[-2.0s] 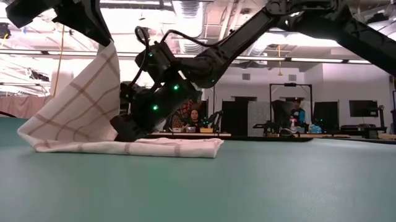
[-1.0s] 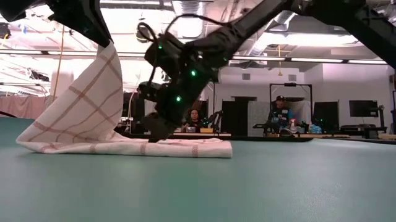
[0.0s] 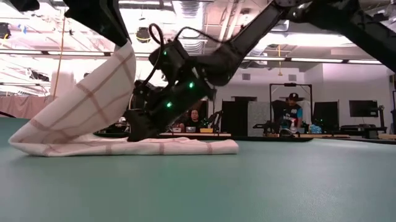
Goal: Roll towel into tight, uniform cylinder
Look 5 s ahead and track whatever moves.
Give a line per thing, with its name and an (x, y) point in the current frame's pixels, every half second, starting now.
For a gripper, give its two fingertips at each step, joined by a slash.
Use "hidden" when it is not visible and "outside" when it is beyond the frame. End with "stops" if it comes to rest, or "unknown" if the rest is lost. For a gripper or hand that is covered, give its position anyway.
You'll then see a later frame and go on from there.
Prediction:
white towel with red stripes: (111, 123) (114, 129) (117, 129) (121, 135) (131, 141) (138, 141) (140, 136) (143, 132) (146, 134) (150, 137) (152, 141)
left gripper: (124, 46)/(130, 43) (130, 69)/(135, 66) (155, 71)/(160, 68) (168, 102)/(174, 99) (163, 122)/(169, 119) (166, 118)/(171, 115) (180, 104)/(185, 101) (194, 90)/(199, 87) (194, 99)/(200, 95) (198, 108)/(204, 104) (185, 114)/(193, 109)
right gripper: (131, 142)/(127, 140) (187, 130)/(184, 127) (185, 141)/(181, 138) (180, 143)/(175, 140) (188, 135)/(184, 132) (196, 132)/(192, 130) (198, 137)/(194, 134) (200, 142)/(196, 139) (208, 134)/(205, 131) (221, 121)/(218, 119) (221, 114)/(217, 111)

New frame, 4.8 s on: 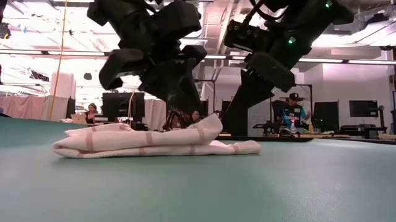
white towel with red stripes: (152, 141) (152, 141) (152, 141) (152, 141) (152, 142) (152, 142) (152, 142) (152, 141) (152, 134) stops
left gripper: (199, 122)/(205, 120) (165, 101)/(174, 93) (153, 94)/(161, 86) (150, 96)/(158, 88) (146, 98)/(154, 90) (145, 99)/(153, 91) (143, 97)/(150, 90) (129, 91)/(135, 86) (114, 110)/(120, 105) (121, 117)/(126, 112) (109, 138)/(115, 132)
right gripper: (223, 122)/(220, 120) (218, 101)/(213, 97) (218, 116)/(215, 112) (221, 126)/(217, 122) (223, 136)/(219, 132) (220, 137)/(215, 133) (214, 134)/(210, 130) (207, 127)/(202, 123) (199, 106)/(195, 103) (199, 101)/(195, 97) (200, 101)/(196, 96)

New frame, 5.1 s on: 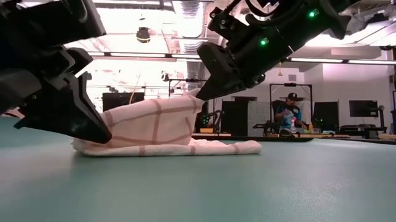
white towel with red stripes: (153, 132) (163, 138) (166, 139) (168, 142) (169, 142) (168, 141) (167, 141) (167, 141) (166, 141) (167, 141) (175, 141)
left gripper: (106, 143)/(111, 138) (96, 149)/(100, 146) (95, 150)/(99, 147) (92, 151)/(97, 148) (90, 151)/(95, 148) stops
right gripper: (200, 101)/(196, 96) (229, 122)/(225, 118) (239, 129)/(235, 125) (246, 147)/(241, 144) (260, 148)/(254, 144) (266, 141)/(260, 137) (252, 133)/(246, 128) (245, 135)/(239, 127) (244, 136)/(239, 130) (246, 138)/(241, 134) (265, 136)/(260, 133)

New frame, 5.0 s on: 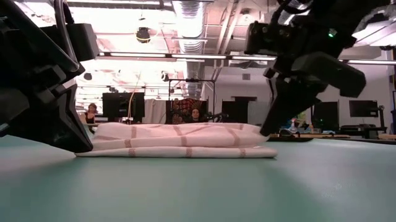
white towel with red stripes: (175, 141) (181, 143) (187, 144) (190, 145) (187, 146) stops
left gripper: (88, 152)/(93, 148) (89, 152)/(93, 148) (90, 153)/(94, 148) (86, 148)/(91, 144) (75, 131)/(81, 126) (92, 136)/(98, 132) (109, 141)/(115, 138) (122, 146)/(128, 143) (116, 149)/(122, 146) stops
right gripper: (265, 136)/(260, 133) (279, 147)/(274, 142) (293, 157)/(287, 152) (303, 166)/(296, 160) (298, 166)/(290, 160) (298, 166)/(290, 160) (298, 166)/(290, 160) (299, 162)/(291, 156) (305, 142)/(297, 135) (279, 132)/(273, 125) (233, 128)/(228, 124)

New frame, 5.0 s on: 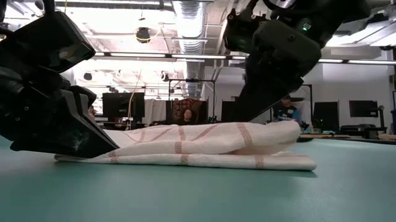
white towel with red stripes: (187, 146) (187, 146) (187, 146) (187, 146) (187, 146) (187, 146) (189, 143) (192, 142) (194, 145) (194, 149) (194, 149)
right gripper: (233, 128)/(228, 124) (222, 127)/(216, 123) (219, 128)/(213, 123) (219, 128)/(214, 124) (222, 129)/(217, 125) (228, 130)/(223, 126) (227, 123)/(222, 119) (241, 114)/(236, 110) (267, 122)/(261, 118) (279, 128)/(272, 123) (272, 112)/(266, 106)

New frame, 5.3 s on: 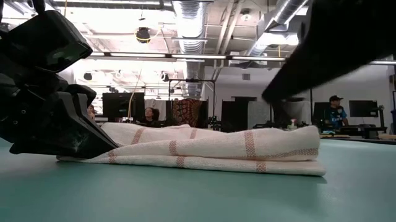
white towel with red stripes: (194, 149) (192, 152) (191, 150) (191, 150) (190, 149) (188, 149) (187, 148) (187, 148) (186, 148) (184, 147) (182, 146)
left gripper: (114, 150)/(120, 147) (116, 151)/(121, 148) (116, 151)/(121, 148) (116, 151)/(121, 148) (117, 152)/(122, 149) (118, 152)/(123, 149) (105, 155)/(116, 149) (72, 161)/(97, 148) (50, 165)/(85, 147) (75, 161)/(96, 147) (100, 157)/(107, 147)
right gripper: (269, 102)/(262, 96) (288, 162)/(281, 158) (294, 96)/(287, 90) (289, 114)/(271, 107) (288, 133)/(271, 122) (292, 155)/(283, 135) (293, 167)/(290, 145) (292, 165)/(289, 149) (289, 164)/(287, 152) (283, 164)/(282, 152) (277, 163)/(276, 151)

